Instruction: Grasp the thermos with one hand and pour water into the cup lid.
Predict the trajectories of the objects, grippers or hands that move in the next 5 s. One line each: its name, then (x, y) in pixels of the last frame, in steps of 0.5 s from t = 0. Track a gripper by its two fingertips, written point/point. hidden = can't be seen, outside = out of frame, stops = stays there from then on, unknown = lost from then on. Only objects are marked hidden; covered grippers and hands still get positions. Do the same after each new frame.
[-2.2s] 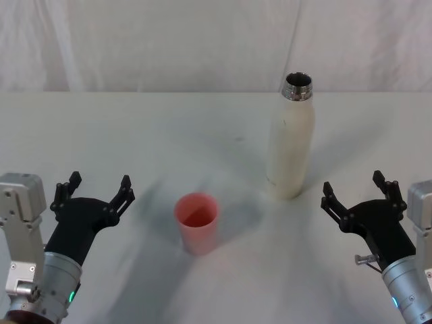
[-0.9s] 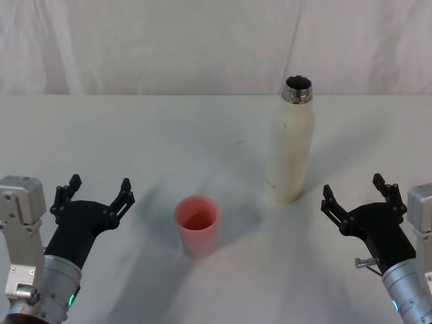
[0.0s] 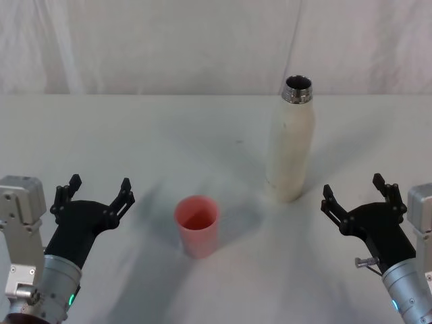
robot's right gripper: (326, 182)/(373, 172) (325, 182)/(372, 172) (307, 179)/(352, 168) (295, 169)/(339, 158) (281, 158)/(323, 147) (274, 147)/(316, 137) (269, 142)/(310, 132) (264, 141)/(304, 131) (264, 137)/(304, 127) (265, 134)/(304, 125) (268, 132)/(305, 124)

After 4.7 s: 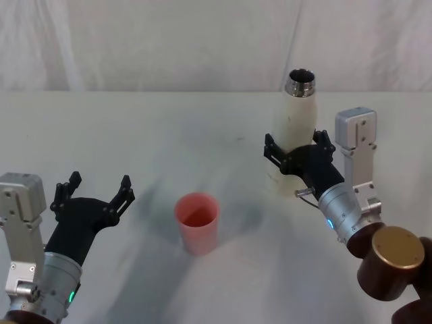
cream thermos bottle: (293, 137) (291, 133) (292, 126) (293, 123) (294, 123) (290, 124) (284, 127) (281, 135) (278, 148) (278, 161) (277, 166)
robot's right gripper: (266, 134)/(305, 124) (267, 131)/(304, 122) (263, 124)/(303, 112) (265, 119)/(305, 107) (265, 119)/(305, 107) (265, 119)/(305, 107) (259, 131)/(299, 108) (255, 144)/(290, 112) (253, 161)/(281, 124) (253, 174)/(275, 137) (258, 181)/(271, 145)

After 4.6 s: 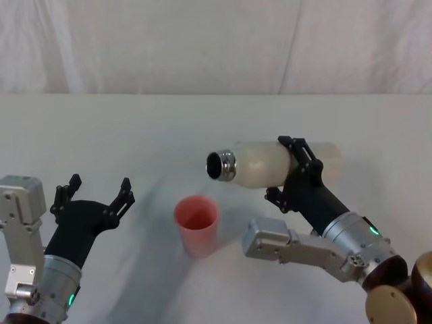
robot's right gripper: (254, 176)/(274, 139) (258, 181)/(270, 145) (256, 183)/(265, 148) (257, 184)/(263, 149) (257, 182)/(263, 148) (258, 181)/(263, 147) (258, 180)/(262, 146) (257, 181)/(262, 147) (257, 179)/(267, 144) (258, 176)/(271, 140) (255, 172)/(275, 135)

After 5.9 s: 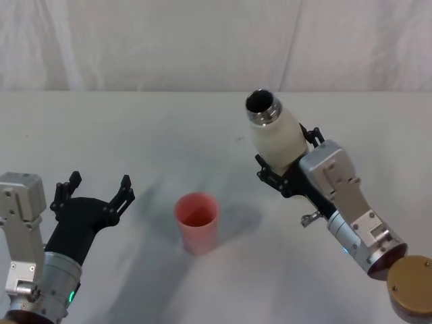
cream thermos bottle: (281, 142) (285, 146) (290, 149) (291, 148) (292, 147) (291, 142) (288, 138) (283, 139) (283, 142) (283, 145) (285, 145)
robot's right gripper: (254, 156)/(291, 127) (260, 149)/(299, 128) (262, 147)/(300, 134) (263, 146)/(301, 132) (265, 146)/(303, 132) (266, 142)/(303, 129) (261, 137)/(298, 125) (257, 139)/(294, 126) (257, 141)/(293, 128) stops

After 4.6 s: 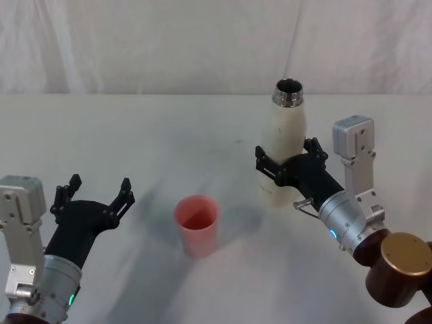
robot's right gripper: (256, 143)/(293, 131) (256, 144)/(294, 131) (264, 145)/(303, 132) (270, 149)/(310, 137) (281, 156)/(322, 144) (296, 165)/(340, 152) (303, 175)/(349, 163) (307, 190)/(352, 178) (310, 194)/(355, 183) stops

